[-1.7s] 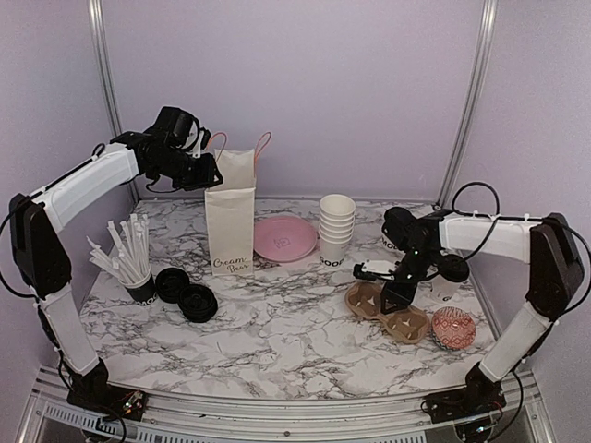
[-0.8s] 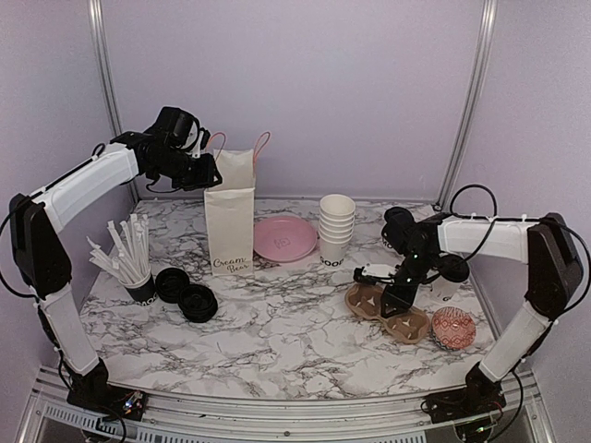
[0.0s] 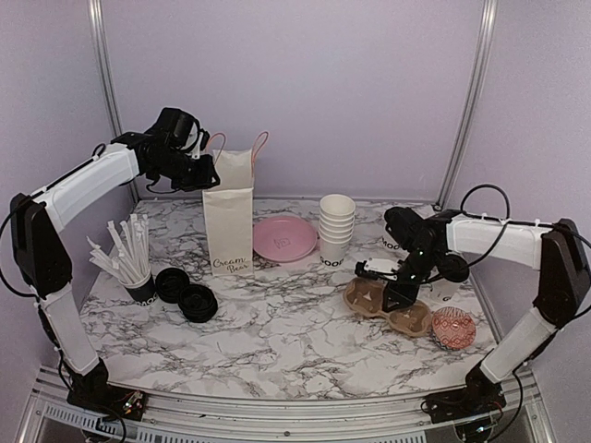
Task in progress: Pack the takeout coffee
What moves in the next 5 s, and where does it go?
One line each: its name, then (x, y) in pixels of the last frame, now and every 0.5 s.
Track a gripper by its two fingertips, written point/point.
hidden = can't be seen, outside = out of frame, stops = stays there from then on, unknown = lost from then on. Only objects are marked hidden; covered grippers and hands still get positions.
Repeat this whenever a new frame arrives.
white paper bag with handles: (229, 212) (234, 201) (237, 170) (264, 222) (295, 281) (315, 302) (312, 300) (312, 300) stops
brown cardboard cup carrier: (388, 307) (387, 267) (383, 189) (381, 104) (342, 123) (313, 195) (307, 225) (301, 242) (304, 276) (306, 311) hidden
robot's left gripper: (209, 184)/(218, 183) (214, 175)/(214, 175) (202, 131)/(202, 131) (230, 178)/(230, 178) (270, 240)/(271, 240) (295, 244)/(297, 245) (287, 232)/(299, 240) (234, 161)/(252, 162) (208, 175)/(228, 176) (201, 185)/(220, 184) (198, 192)/(216, 190)
robot's right gripper: (385, 309)/(388, 301) (384, 280)/(387, 273) (387, 193)/(389, 185) (394, 98)/(396, 89) (350, 127)/(345, 115) (332, 208)/(324, 195) (323, 234)/(316, 222) (311, 248)/(306, 237) (304, 292)/(300, 281) (311, 304)/(307, 292) (311, 320)/(306, 308)

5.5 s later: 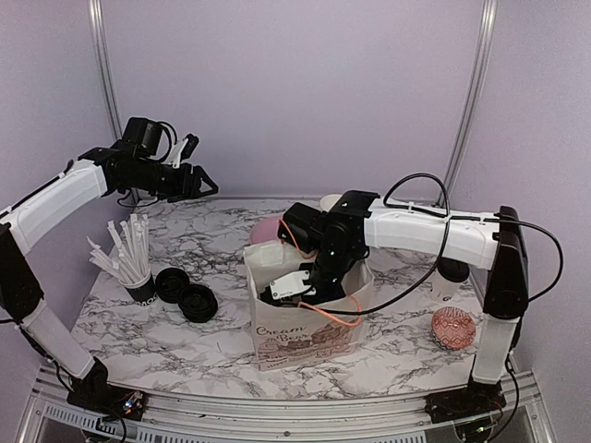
white paper bag with handles: (308, 304) (318, 292) (326, 280) (320, 276) (318, 273) (317, 269) (316, 266) (334, 287) (345, 331) (343, 336) (337, 286)
brown cardboard cup carrier: hidden hidden (317, 295) hidden hidden hidden hidden (330, 294) (333, 311) (333, 312) hidden
robot's left gripper: (199, 193)/(216, 190) (207, 187)/(221, 186) (243, 187)/(254, 196) (294, 181)/(308, 192) (303, 188)/(317, 198) (290, 188)/(308, 200) (290, 213)/(292, 215) (316, 251)/(316, 251) (327, 315)/(327, 316) (322, 312)/(322, 313) (300, 222)/(300, 222)
robot's right gripper: (314, 325)/(307, 303) (316, 304)/(303, 272) (316, 290)/(303, 259) (324, 266)/(312, 233) (334, 260)/(323, 225) (342, 227)/(337, 193) (375, 189)/(377, 159) (395, 185)/(406, 163) (404, 213)/(424, 191) (409, 229)/(427, 208) (419, 238)/(437, 218)

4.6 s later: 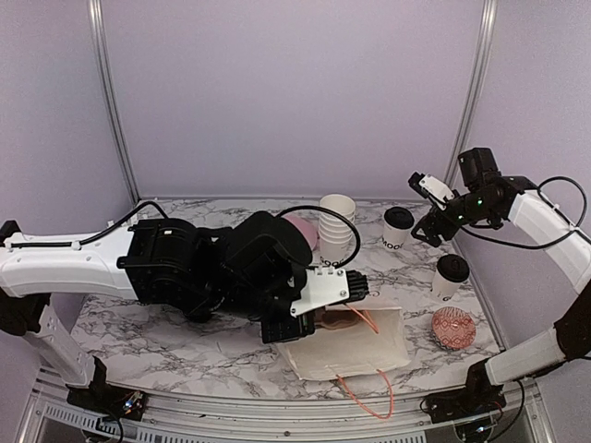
white paper bag with handles: (342, 334) (335, 269) (333, 282) (333, 289) stops
white coffee cup with black lid: (449, 278) (449, 278) (449, 278) (449, 278) (449, 278) (449, 278) (449, 279) (445, 280) (423, 233) (408, 166) (412, 182)
robot's left gripper: (321, 309)/(321, 309) (298, 205)/(299, 205) (287, 223)/(304, 228) (264, 205)/(282, 215) (264, 213)/(281, 223) (263, 215)/(281, 226) (263, 217)/(280, 228) (263, 217)/(280, 228) (267, 206)/(284, 216) (303, 208)/(318, 224) (314, 224)/(317, 228)
robot's right gripper: (413, 234)/(432, 213) (418, 239)/(436, 219) (417, 243)/(436, 223) (443, 255)/(465, 242) (441, 266)/(463, 253) (443, 270)/(462, 259) (444, 272)/(463, 261) (444, 273)/(460, 263) (421, 245)/(434, 234) (426, 167)/(436, 152) (447, 194)/(445, 166)

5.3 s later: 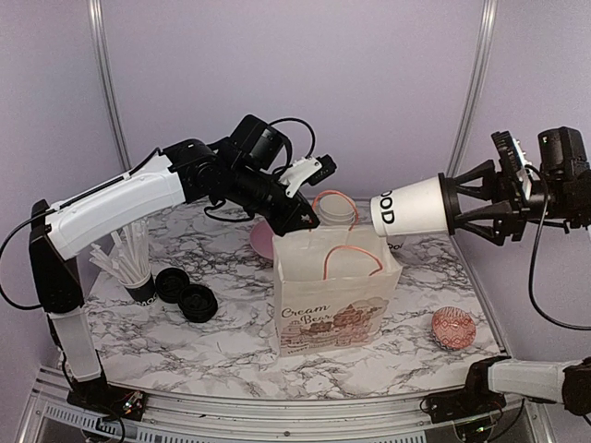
white paper bag with handles: (333, 288) (329, 282) (326, 278) (322, 275) (322, 277) (329, 288) (335, 298) (336, 298) (334, 298) (334, 291) (335, 291)
white coffee cup with black lid: (416, 207) (395, 224) (374, 238) (354, 249) (345, 261) (355, 276) (365, 290) (359, 293) (357, 293) (360, 272) (362, 270)
robot's left gripper: (316, 224)/(316, 225) (316, 219)/(316, 220) (317, 211)/(317, 212) (314, 210)/(319, 215) (303, 194)/(320, 214) (281, 187)/(300, 203) (291, 229)/(308, 243) (298, 231)/(315, 243) (303, 237)/(319, 247) (300, 235)/(315, 246) (281, 181)/(288, 213)
robot's right gripper: (454, 220)/(448, 187) (433, 227)/(427, 199) (393, 240)/(387, 209) (355, 265)/(347, 232) (362, 267)/(353, 234) (374, 297)/(362, 262) (382, 312)/(370, 278) (374, 310)/(365, 275) (371, 310)/(363, 276) (377, 292)/(372, 255) (379, 293)/(374, 256)

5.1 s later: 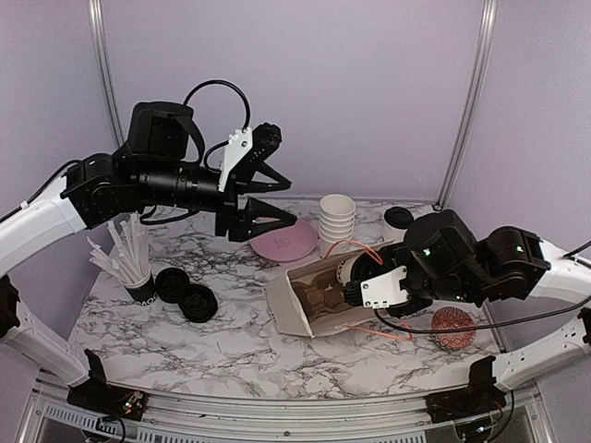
white coffee cup with black lid: (362, 270) (362, 273) (361, 277) (360, 282) (358, 287) (356, 289) (354, 288) (352, 286) (348, 285) (345, 285) (340, 290)
robot's left gripper: (288, 185)/(294, 218) (346, 230)/(347, 247) (357, 230)/(357, 230) (355, 212)/(355, 212) (341, 193)/(353, 222) (291, 191)/(307, 199) (297, 235)/(311, 239) (299, 247)/(312, 250) (300, 249)/(313, 253) (300, 251)/(313, 254) (293, 244)/(306, 247)
robot's right gripper: (379, 293)/(374, 256) (377, 293)/(373, 257) (382, 297)/(377, 261) (386, 301)/(380, 266) (379, 311)/(371, 278) (368, 308)/(360, 276) (366, 305)/(359, 273) (363, 304)/(357, 272) (361, 302)/(355, 271) (357, 302)/(352, 271) (349, 301)/(342, 270)

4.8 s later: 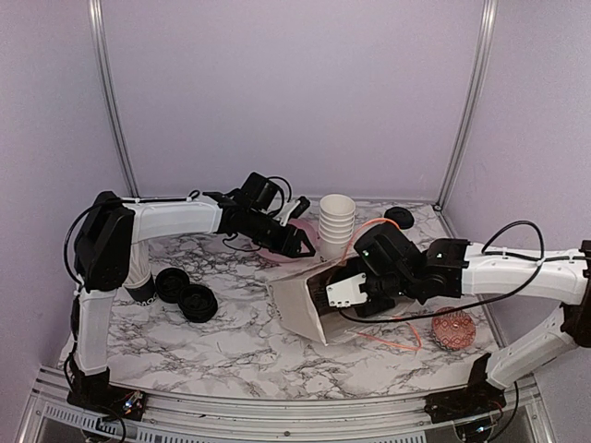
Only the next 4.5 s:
white paper bag with handles: (337, 294) (329, 296) (319, 304) (321, 305) (321, 308) (324, 312) (322, 311) (322, 308) (323, 305) (325, 302)
brown cardboard cup carrier: (327, 293) (322, 303) (313, 323) (316, 325) (315, 326) (317, 332) (316, 333) hidden hidden hidden
white coffee cup with black lid: (343, 285) (335, 298) (328, 312) (331, 316) (330, 316) (335, 321) (332, 320) (332, 315) (333, 310) hidden
robot's left gripper: (299, 250)/(312, 254) (280, 231)/(294, 233) (273, 230)/(287, 232) (272, 231)/(286, 233) (272, 228)/(285, 231) (274, 191)/(281, 205) (307, 222)/(315, 232) (317, 221)/(317, 221) (307, 216)/(307, 216) (306, 213)/(306, 214)
robot's right gripper: (354, 301)/(348, 270) (345, 304)/(337, 274) (340, 317)/(328, 290) (344, 323)/(333, 295) (339, 322)/(328, 295) (344, 329)/(330, 300) (342, 328)/(330, 301) (346, 327)/(334, 298) (343, 313)/(330, 284) (342, 280)/(327, 239)

